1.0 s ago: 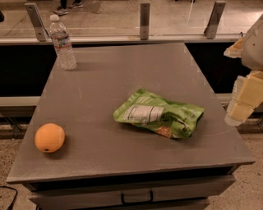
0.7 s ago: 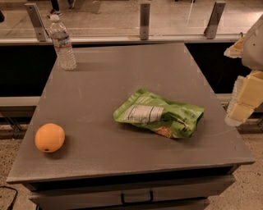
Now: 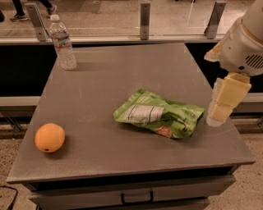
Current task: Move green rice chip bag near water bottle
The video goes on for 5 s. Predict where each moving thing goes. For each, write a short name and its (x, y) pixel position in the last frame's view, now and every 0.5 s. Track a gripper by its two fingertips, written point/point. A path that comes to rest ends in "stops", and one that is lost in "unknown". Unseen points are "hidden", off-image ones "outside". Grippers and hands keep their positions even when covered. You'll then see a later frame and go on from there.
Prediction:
green rice chip bag: (159, 114) (159, 114) (159, 114) (159, 115) (159, 115) (157, 111) (153, 100) (138, 86) (124, 72) (109, 67) (96, 65)
robot gripper: (213, 123)/(206, 58) (200, 131)/(192, 68) (186, 138)/(179, 78) (175, 140)/(168, 88) (168, 131)/(164, 99) (162, 120)/(159, 103) (159, 103)/(157, 95) (143, 88)/(142, 81) (128, 73)/(127, 67) (114, 68)/(113, 63) (100, 66)/(100, 61)

